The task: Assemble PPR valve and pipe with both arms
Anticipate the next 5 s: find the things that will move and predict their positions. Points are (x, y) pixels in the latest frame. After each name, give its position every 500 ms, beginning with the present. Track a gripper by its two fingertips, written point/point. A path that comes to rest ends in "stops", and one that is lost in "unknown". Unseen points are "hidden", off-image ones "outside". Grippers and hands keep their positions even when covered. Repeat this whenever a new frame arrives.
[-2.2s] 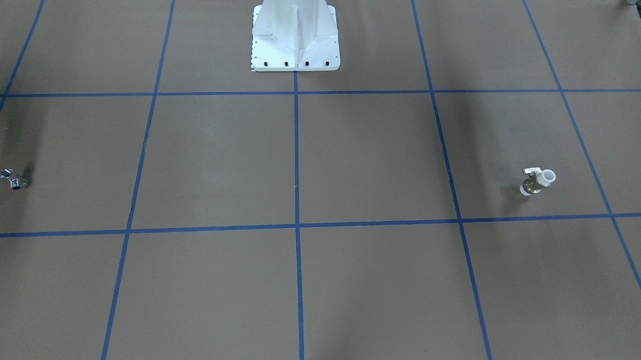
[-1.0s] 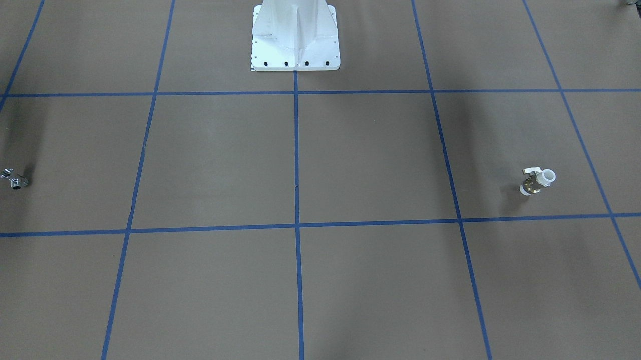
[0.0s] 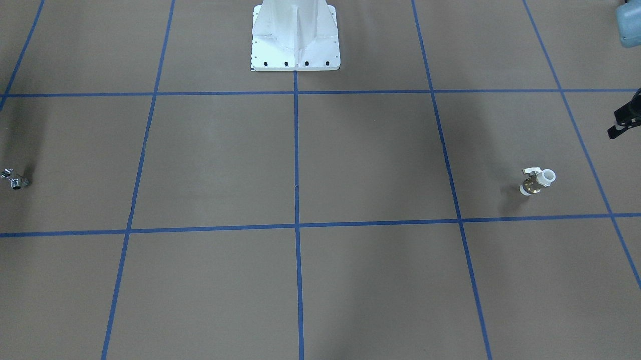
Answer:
robot's left gripper: outside/(609, 137) (602, 159)/(563, 159) (573, 175)/(537, 176) (562, 179)/(527, 180) (556, 178)/(525, 179) (548, 179)/(532, 179) (543, 175)/(526, 176) (465, 175)/(446, 177) (363, 174)/(343, 176) (314, 184)/(296, 186) (305, 185)/(287, 186)

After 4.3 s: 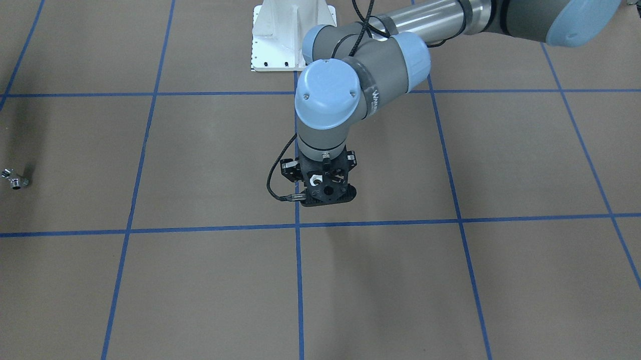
robot's left gripper: (328, 179)/(309, 181) (307, 186)/(290, 188) (303, 183)/(286, 184) (303, 182)/(285, 183) (304, 182)/(287, 183) (311, 182)/(281, 183) (312, 181)/(273, 181) (332, 171)/(288, 171) (342, 170)/(298, 169) stops
robot's right gripper: outside outside outside outside outside outside outside outside outside (18, 163)/outside (35, 164)/outside

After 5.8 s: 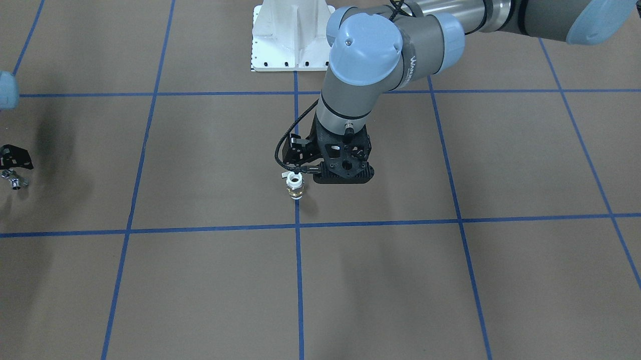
small chrome pipe fitting: (14, 180) (14, 180) (14, 180) (14, 180) (14, 180) (21, 191) (29, 204) hidden hidden hidden hidden
robot's left gripper: (341, 169)/(298, 169) (341, 170)/(298, 169) (340, 170)/(298, 169) (340, 170)/(298, 169) (340, 169)/(298, 169) (342, 169)/(299, 168) (397, 178)/(354, 173) (501, 196)/(456, 187) (551, 199)/(506, 189) (556, 201)/(511, 192) (555, 202)/(511, 193)
robot's right gripper: (45, 168)/(13, 182) (41, 171)/(11, 183) (39, 173)/(14, 183) (39, 174)/(18, 183) (35, 178)/(22, 183) (26, 187)/(14, 191) (26, 200)/(12, 204) (122, 190)/(108, 191) (248, 166)/(234, 164) (303, 174)/(291, 171) (310, 171)/(299, 167)

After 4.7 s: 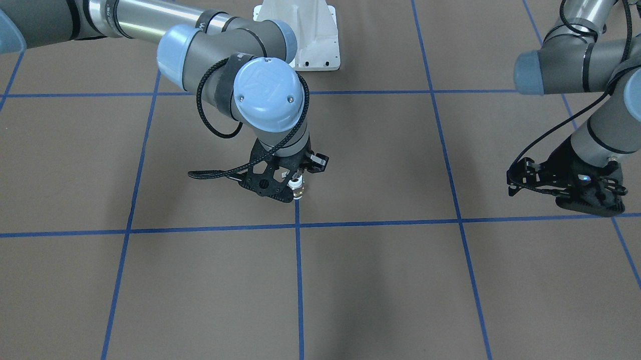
robot's right gripper: (308, 172)/(297, 168) (310, 171)/(299, 167) (308, 175)/(297, 171) (306, 178)/(295, 174) (309, 176)/(298, 173) (308, 177)/(297, 173) (307, 178)/(296, 174) (305, 179)/(294, 175) (305, 179)/(294, 176) (307, 179)/(296, 176) (319, 182)/(283, 171)

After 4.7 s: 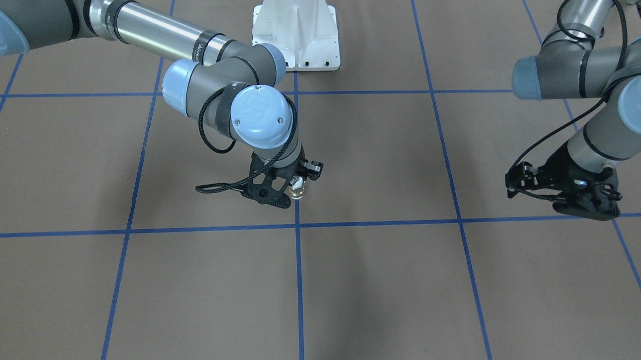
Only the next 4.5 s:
robot's left gripper: (554, 203)/(511, 195) (554, 203)/(510, 195) (588, 204)/(542, 194) outside/(623, 178) outside outside stops
robot's right gripper: (313, 181)/(291, 174) (320, 182)/(282, 171) (267, 187)/(225, 179) (75, 197)/(26, 201) outside outside outside outside stops

